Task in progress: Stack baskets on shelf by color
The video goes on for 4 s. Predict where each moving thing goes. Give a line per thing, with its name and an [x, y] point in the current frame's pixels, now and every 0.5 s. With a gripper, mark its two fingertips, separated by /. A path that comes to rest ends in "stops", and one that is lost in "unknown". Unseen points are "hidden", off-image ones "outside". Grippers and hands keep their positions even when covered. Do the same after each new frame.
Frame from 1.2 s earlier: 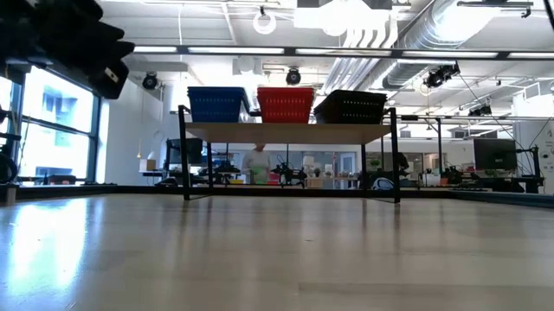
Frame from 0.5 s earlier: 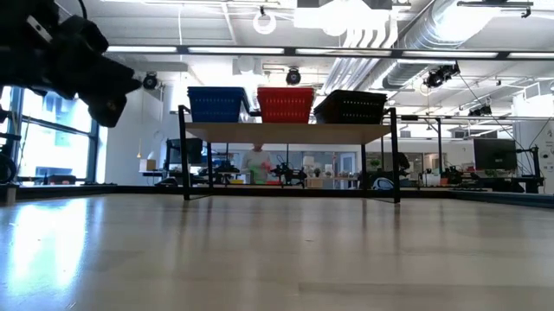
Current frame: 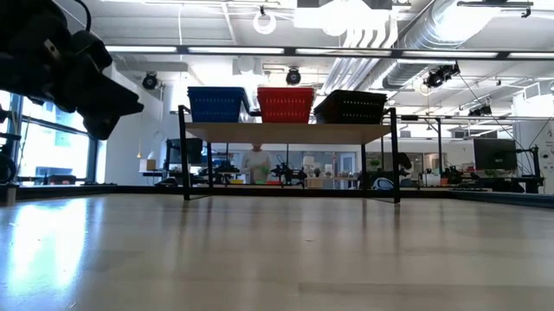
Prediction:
robot's right gripper: outside [443, 13]/[438, 23] [446, 59]/[438, 71] [452, 76]/[442, 88] stops

